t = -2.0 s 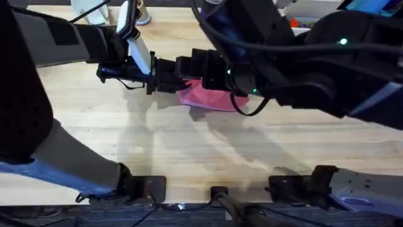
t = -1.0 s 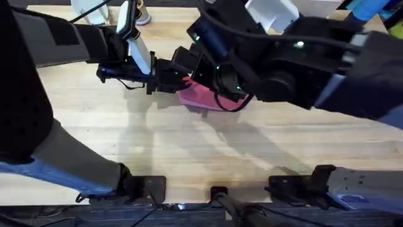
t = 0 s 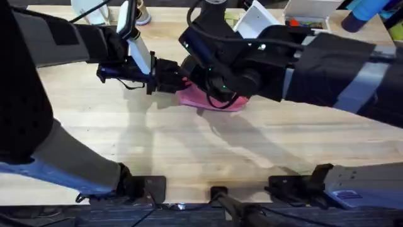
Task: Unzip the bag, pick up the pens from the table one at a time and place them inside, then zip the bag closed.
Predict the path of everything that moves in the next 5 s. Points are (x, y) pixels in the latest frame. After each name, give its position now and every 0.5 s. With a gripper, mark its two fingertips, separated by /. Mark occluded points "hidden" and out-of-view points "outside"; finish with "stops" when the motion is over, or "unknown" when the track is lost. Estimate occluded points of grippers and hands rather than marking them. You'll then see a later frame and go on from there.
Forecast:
robot's right gripper: (192, 76)/(208, 87) (195, 81)/(205, 88) (200, 80)/(206, 84) (201, 79)/(201, 79) (222, 77)/(222, 77) (254, 64)/(254, 64) (222, 65)/(251, 76) (204, 67)/(232, 71) (199, 70)/(227, 73) (200, 72)/(227, 76) (194, 75)/(221, 79)

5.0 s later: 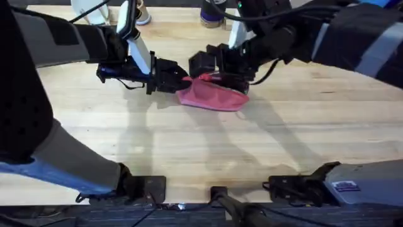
robot's right gripper: (194, 75)/(221, 79) (179, 74)/(205, 77) (172, 75)/(198, 78) (177, 63)/(206, 66) (179, 85)/(215, 86) (188, 87)/(223, 97) (184, 87)/(216, 99) (183, 79)/(213, 93) (187, 77)/(213, 90) (188, 78)/(209, 89) (190, 79)/(203, 86)

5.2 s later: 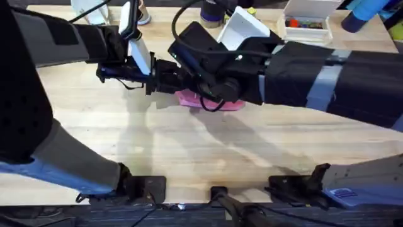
robot's left gripper: (190, 82)/(190, 82) (189, 82)/(189, 82) (189, 82)/(189, 82) (190, 82)/(190, 82) (190, 81)/(190, 81) (194, 80)/(194, 80) (192, 82)/(192, 82) (193, 82)/(193, 82) (193, 82)/(193, 82) (191, 82)/(191, 82) (189, 71)/(191, 92)
robot's right gripper: (191, 79)/(203, 85) (192, 80)/(201, 85) (196, 82)/(203, 86) (200, 85)/(200, 85) (202, 80)/(202, 80) (213, 79)/(214, 79) (256, 77)/(256, 77) (263, 78)/(263, 78) (263, 88)/(263, 88) (259, 77)/(275, 82) (270, 72)/(305, 80)

